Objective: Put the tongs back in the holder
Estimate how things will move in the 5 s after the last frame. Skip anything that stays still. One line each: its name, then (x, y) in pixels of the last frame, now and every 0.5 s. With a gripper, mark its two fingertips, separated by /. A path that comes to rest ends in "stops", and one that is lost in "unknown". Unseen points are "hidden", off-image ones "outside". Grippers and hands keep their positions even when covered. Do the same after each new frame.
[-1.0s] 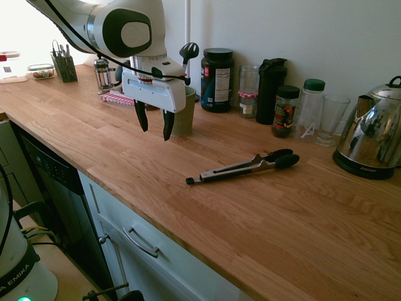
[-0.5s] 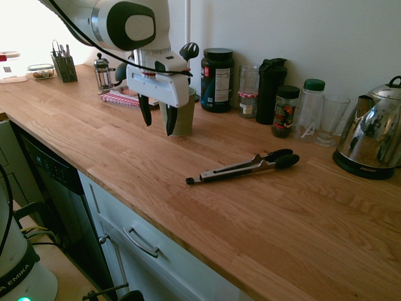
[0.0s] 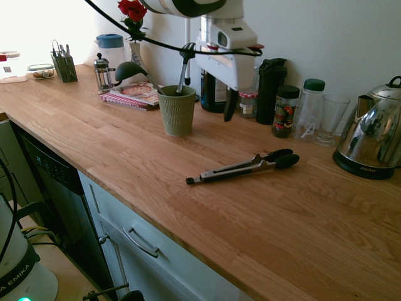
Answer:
metal tongs with black tips: (248, 167) (248, 167) (248, 167) (248, 167) (248, 167) (248, 166) (250, 160) (249, 114) (226, 57) (184, 26) (188, 46)
gripper: (227, 118)/(212, 105) (257, 147)/(242, 132) (261, 161)/(246, 145) (263, 164)/(248, 149) (260, 164)/(251, 155) (260, 164)/(256, 160) (262, 151)/(262, 151) (255, 107)/(255, 107) (223, 27)/(223, 27) (186, 11)/(186, 11) (190, 33)/(190, 33)

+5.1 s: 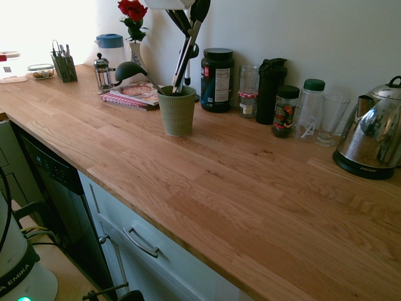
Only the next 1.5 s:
metal tongs with black tips: (189, 50) (192, 66) (192, 80) (192, 80)
gripper: (191, 38)/(191, 38) (195, 56)/(195, 56) (194, 59)/(191, 58) (175, 54)/(164, 53)

